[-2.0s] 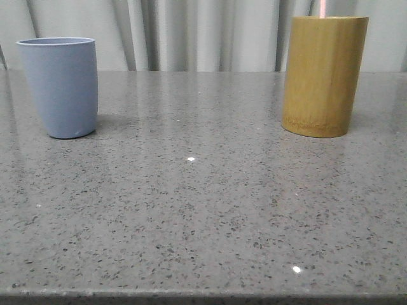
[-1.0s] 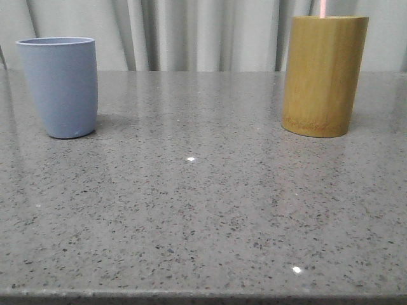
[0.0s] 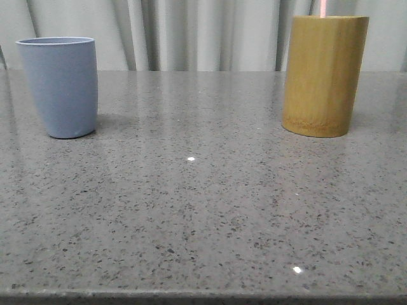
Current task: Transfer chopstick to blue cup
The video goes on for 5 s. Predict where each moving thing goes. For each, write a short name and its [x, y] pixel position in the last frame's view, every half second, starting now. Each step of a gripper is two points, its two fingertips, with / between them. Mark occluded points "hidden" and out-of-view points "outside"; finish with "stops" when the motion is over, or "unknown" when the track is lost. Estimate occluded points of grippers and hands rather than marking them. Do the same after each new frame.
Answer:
blue cup: [62, 86] [62, 86] [62, 86] [62, 86] [62, 86] [62, 86] [64, 83] [97, 58] [170, 70] [191, 83] [195, 85]
left gripper: outside outside outside outside outside [13, 38]/[47, 33] [20, 55]/[38, 52] [56, 39]/[68, 36] [133, 52]/[145, 49] [156, 58]/[174, 55] [157, 49]/[187, 47]

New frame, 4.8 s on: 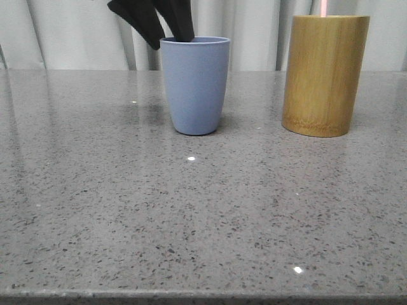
pink chopstick: [323, 11] [323, 11] [323, 11] [323, 11] [323, 11] [325, 10] [320, 9] [314, 7] [249, 1] [202, 12] [189, 21]

